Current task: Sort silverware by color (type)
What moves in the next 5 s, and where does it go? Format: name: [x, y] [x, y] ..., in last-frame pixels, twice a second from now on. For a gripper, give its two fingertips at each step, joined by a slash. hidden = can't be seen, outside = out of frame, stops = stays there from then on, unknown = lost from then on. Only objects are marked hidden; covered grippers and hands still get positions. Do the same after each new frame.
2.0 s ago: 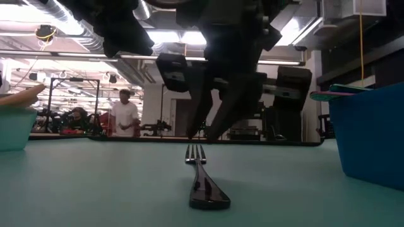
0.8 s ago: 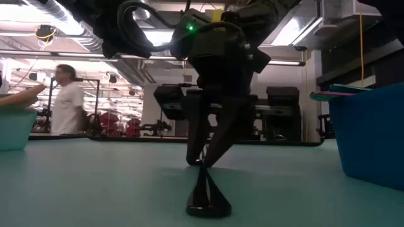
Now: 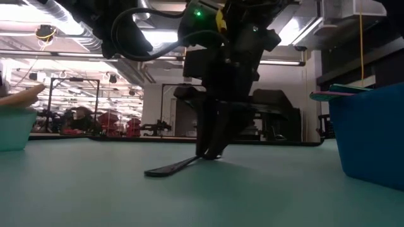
metal fork: [184, 163] [188, 163] [192, 157] [196, 151] [204, 147] [234, 154] [219, 154] [219, 154] [219, 154] [220, 154] [224, 154]
robot's right gripper: [212, 162]/[204, 159] [221, 164]/[212, 161] [219, 165]/[218, 164] [218, 162]/[218, 162] [230, 131]/[230, 131] [246, 97]/[246, 97] [243, 103]/[243, 103] [215, 92]/[212, 90] [215, 110]/[207, 106] [222, 153]/[213, 150] [243, 162]/[234, 160]

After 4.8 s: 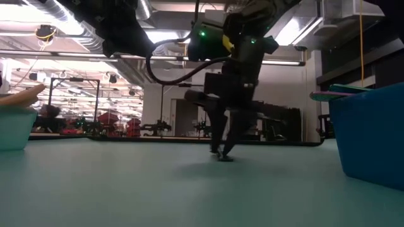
metal fork: [222, 154] [228, 153] [235, 153] [235, 153] [243, 143] [264, 100] [285, 57] [322, 33] [364, 36] [383, 50] [389, 64]
robot's left gripper: [153, 56]/[155, 50] [153, 56]/[155, 50] [153, 56]/[155, 50] [153, 56]/[155, 50] [153, 56]/[155, 50] [152, 48]/[154, 41] [126, 14]/[122, 7] [104, 36]/[100, 30] [96, 47]/[90, 42] [101, 52]/[95, 47] [102, 52]/[95, 47]
robot's right gripper: [229, 160]/[220, 157] [246, 163]/[240, 162] [247, 164]/[246, 164] [246, 162]/[245, 162] [247, 148]/[247, 148] [262, 109]/[262, 109] [286, 63]/[286, 63] [323, 28]/[323, 28] [382, 39]/[382, 39] outside outside

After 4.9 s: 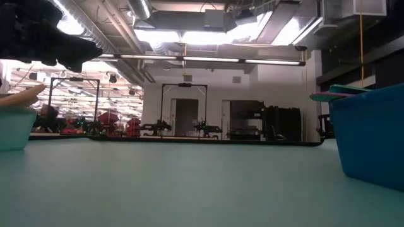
robot's right gripper: outside outside outside outside outside outside [386, 56]/[386, 56] [301, 44]/[301, 44] [270, 30]/[270, 30] [288, 9]/[288, 9] [326, 28]/[326, 28]

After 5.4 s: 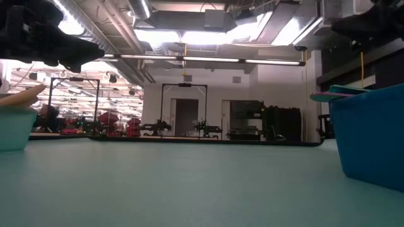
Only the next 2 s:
robot's right gripper: [333, 30]/[333, 30] [319, 61]/[319, 61] [314, 66]/[314, 66] [313, 69]/[313, 69] [313, 69]/[313, 69]

